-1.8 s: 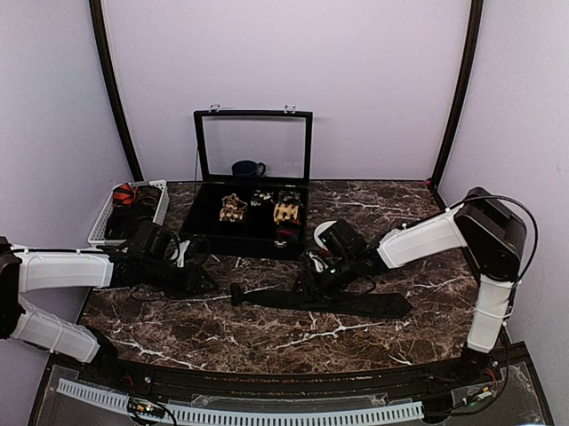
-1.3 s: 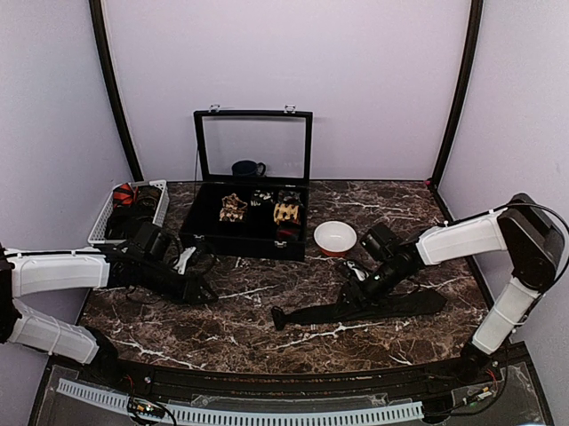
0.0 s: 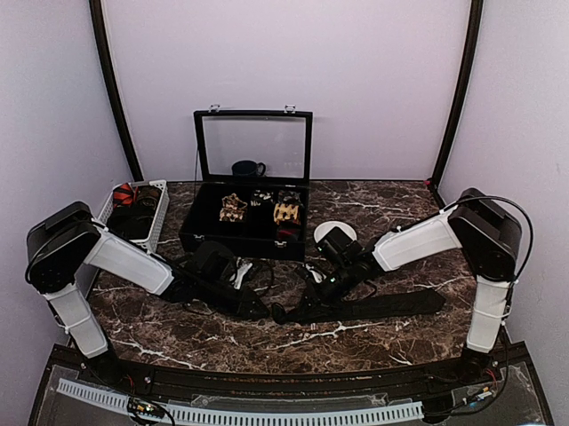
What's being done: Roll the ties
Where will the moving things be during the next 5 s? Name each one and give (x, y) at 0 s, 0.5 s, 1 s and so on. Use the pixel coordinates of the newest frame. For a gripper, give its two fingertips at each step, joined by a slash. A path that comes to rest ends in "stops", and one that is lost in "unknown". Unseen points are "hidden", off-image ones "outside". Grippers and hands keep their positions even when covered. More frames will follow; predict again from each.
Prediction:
left gripper: (267, 318)/(270, 313) (283, 318)/(285, 313) (286, 314)/(289, 310) (289, 312)/(292, 308) (292, 311)/(294, 307) (288, 314)/(291, 309) (281, 321)/(285, 305) (296, 324)/(299, 289) (303, 320)/(307, 297) stops
right gripper: (293, 313)/(300, 317) (294, 312)/(301, 316) (303, 303)/(315, 305) (300, 305)/(311, 308) (297, 308)/(306, 312) (296, 311)/(304, 315) (294, 311)/(302, 316) (296, 311)/(304, 315) (305, 306)/(314, 310) (311, 299)/(324, 303) (303, 301)/(315, 305)

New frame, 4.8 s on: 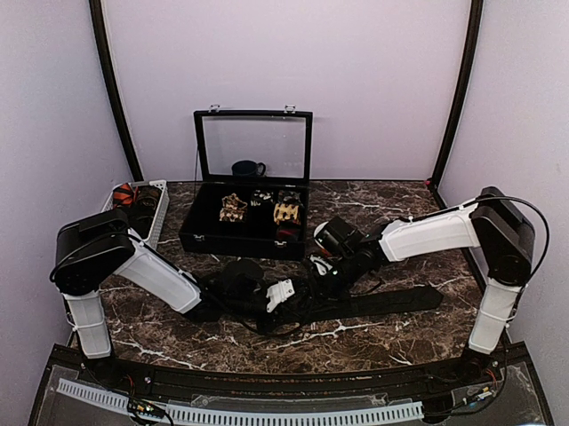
left gripper: (304, 319)/(308, 296) (304, 319)/(308, 296) (298, 325)/(303, 295) (294, 332)/(297, 294) (300, 332)/(298, 295) (288, 336)/(284, 301) (301, 325)/(300, 301) (304, 325)/(304, 304) stops
right gripper: (305, 300)/(318, 304) (301, 302)/(313, 305) (298, 306)/(308, 309) (298, 312)/(306, 315) (305, 314)/(312, 318) (300, 311)/(307, 317) (304, 310)/(311, 314) (305, 309)/(313, 313) (307, 307)/(315, 311) (305, 305)/(314, 310) (302, 303)/(313, 308)

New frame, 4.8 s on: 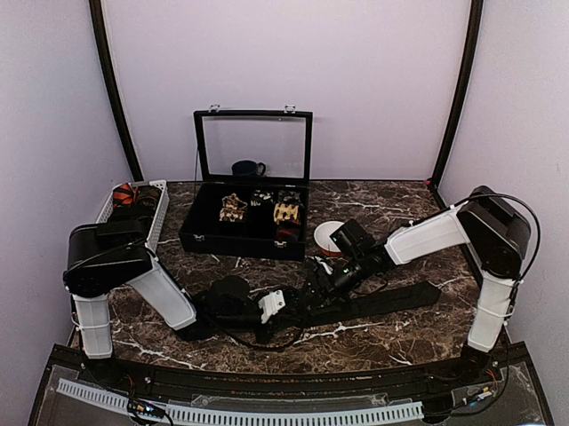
left gripper: (303, 326)/(304, 305) (303, 326)/(304, 305) (303, 326)/(304, 305) (287, 334)/(291, 307) (294, 336)/(294, 305) (307, 334)/(303, 304) (306, 328)/(306, 308) stops
right gripper: (302, 303)/(314, 308) (302, 303)/(312, 309) (304, 305)/(313, 310) (305, 313)/(312, 318) (307, 315)/(314, 319) (310, 314)/(318, 318) (313, 309)/(324, 312) (311, 303)/(327, 307) (307, 304)/(322, 308) (304, 305)/(317, 309) (306, 309)/(315, 314)

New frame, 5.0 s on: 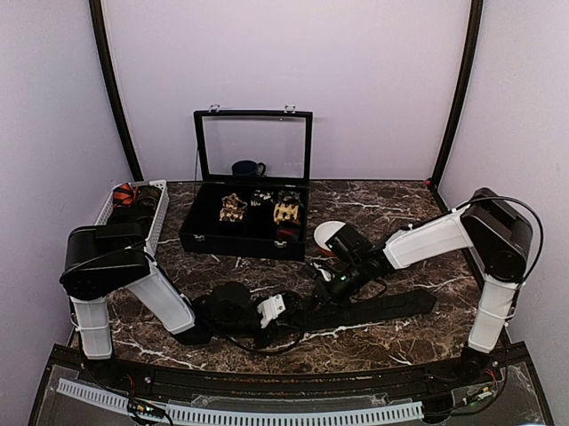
right gripper: (306, 309)/(316, 313) (302, 318)/(310, 321) (306, 316)/(314, 320) (302, 307)/(318, 312) (298, 302)/(315, 308) (300, 302)/(315, 308) (304, 307)/(317, 313) (308, 314)/(318, 319) (311, 313)/(322, 317) (313, 303)/(328, 308) (306, 303)/(317, 308)

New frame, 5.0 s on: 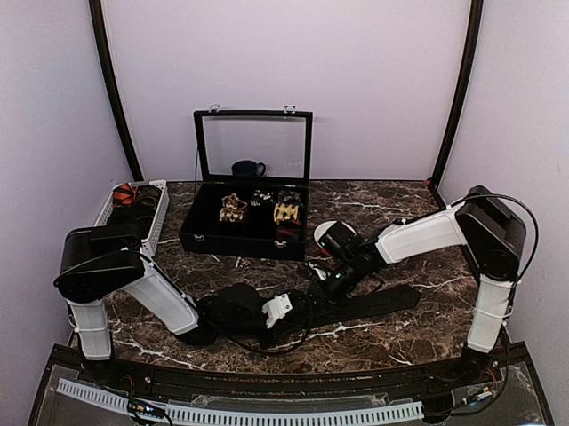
left gripper: (307, 327)/(308, 307) (296, 337)/(295, 303) (304, 334)/(300, 303) (306, 330)/(303, 305) (307, 328)/(306, 307) (309, 328)/(307, 307) (309, 328)/(308, 308) (310, 328)/(308, 308) (305, 335)/(302, 304) (307, 336)/(300, 300) (311, 333)/(300, 296)
right gripper: (305, 304)/(317, 308) (301, 315)/(309, 319) (306, 315)/(314, 319) (312, 310)/(322, 314) (306, 301)/(321, 307) (300, 299)/(314, 304) (301, 299)/(315, 305) (303, 300)/(316, 306) (303, 312)/(312, 317) (306, 315)/(314, 319) (311, 314)/(319, 319)

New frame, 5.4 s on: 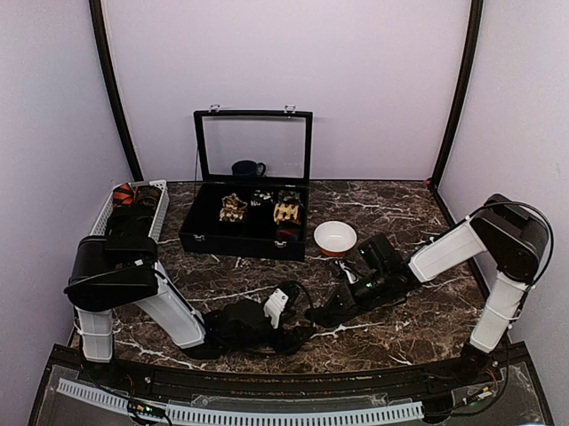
black necktie: (362, 299) (362, 300) (362, 300) (362, 305) (365, 309) (362, 310) (357, 310) (352, 311) stops
left gripper: (316, 331)/(300, 293) (318, 326)/(300, 289) (323, 324)/(307, 295) (316, 326)/(305, 298) (315, 331)/(308, 305) (303, 343)/(290, 307) (304, 345)/(292, 304) (316, 341)/(309, 305) (313, 340)/(301, 302) (311, 336)/(300, 302) (310, 332)/(300, 303)
right gripper: (315, 314)/(323, 319) (318, 312)/(325, 318) (322, 312)/(329, 317) (320, 308)/(329, 314) (326, 307)/(335, 313) (318, 306)/(327, 312) (310, 313)/(318, 319) (309, 317)/(317, 323) (305, 317)/(314, 323) stops

